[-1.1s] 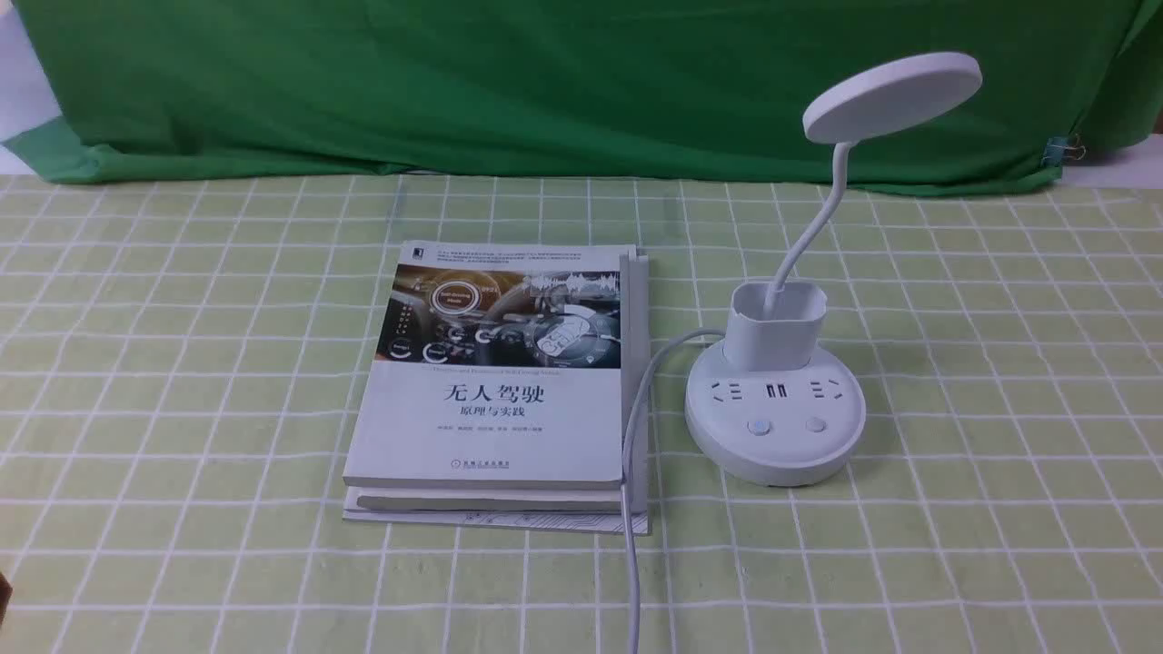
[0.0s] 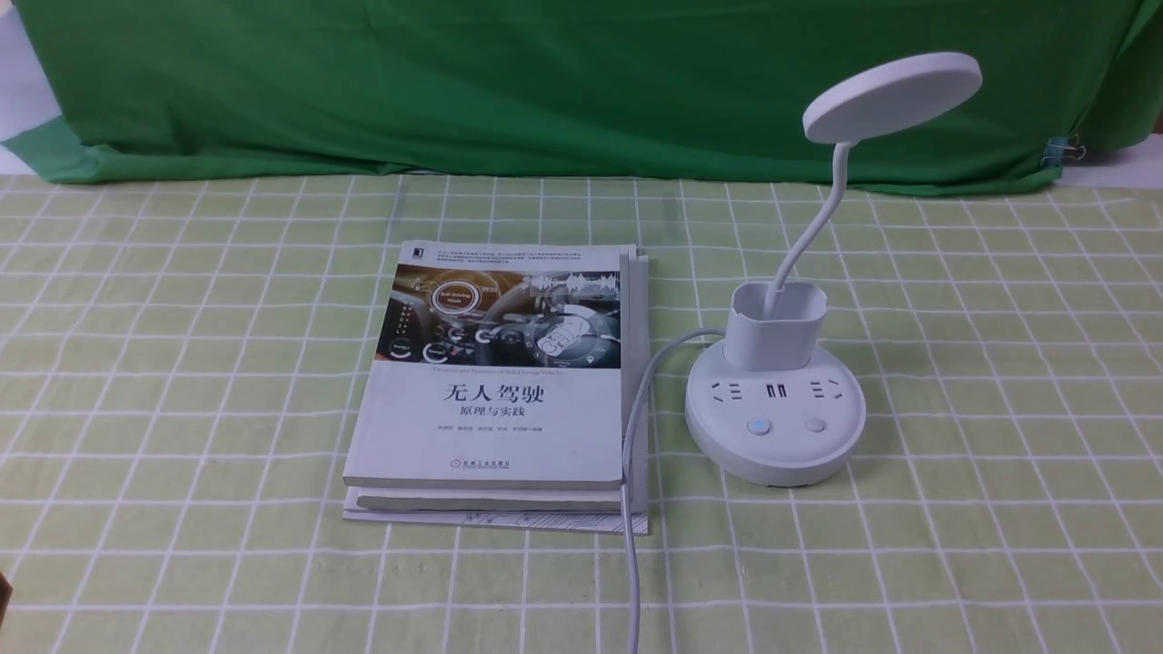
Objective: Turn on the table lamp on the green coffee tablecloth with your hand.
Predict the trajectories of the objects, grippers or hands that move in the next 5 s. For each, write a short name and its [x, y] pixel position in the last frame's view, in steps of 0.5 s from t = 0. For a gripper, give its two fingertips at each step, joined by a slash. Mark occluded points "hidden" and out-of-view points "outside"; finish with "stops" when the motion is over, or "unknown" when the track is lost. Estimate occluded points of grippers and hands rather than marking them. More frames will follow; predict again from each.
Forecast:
robot's right gripper: outside outside outside outside outside [1036, 471]/[1040, 471] [838, 402]/[841, 400] [818, 390]/[822, 389] [821, 402]/[824, 401] [818, 406]/[821, 405] [837, 405]/[840, 404]

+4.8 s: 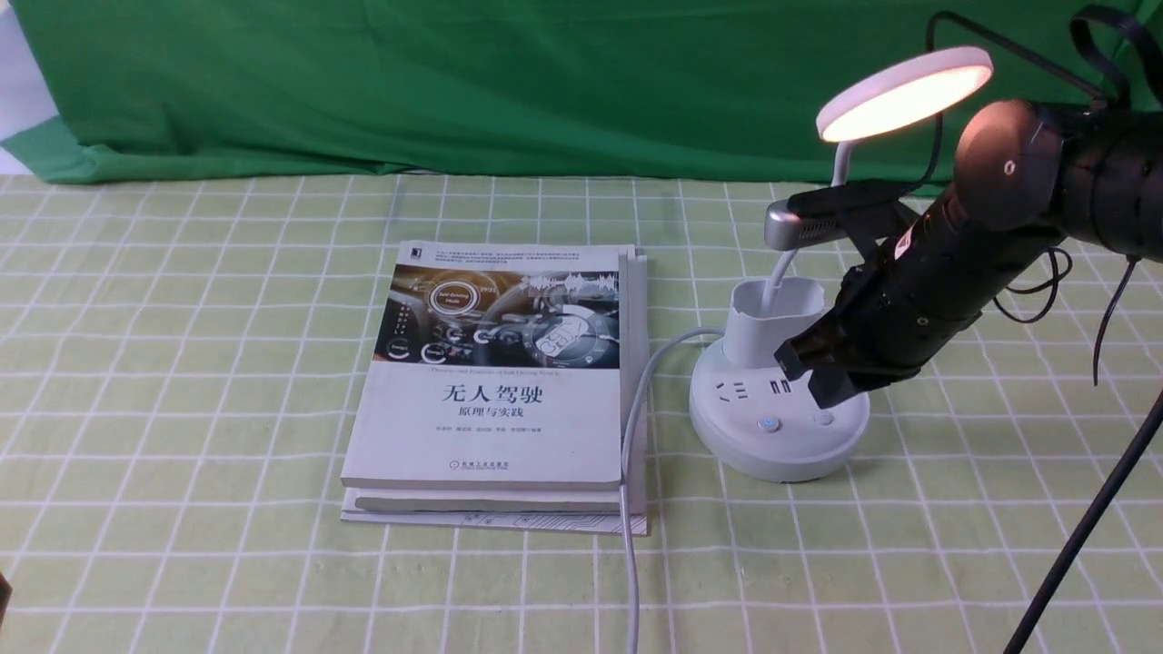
robot's right gripper: [827, 385]/[831, 383] [908, 479]/[912, 477] [1078, 539]/[1088, 535] outside outside outside outside outside outside stops

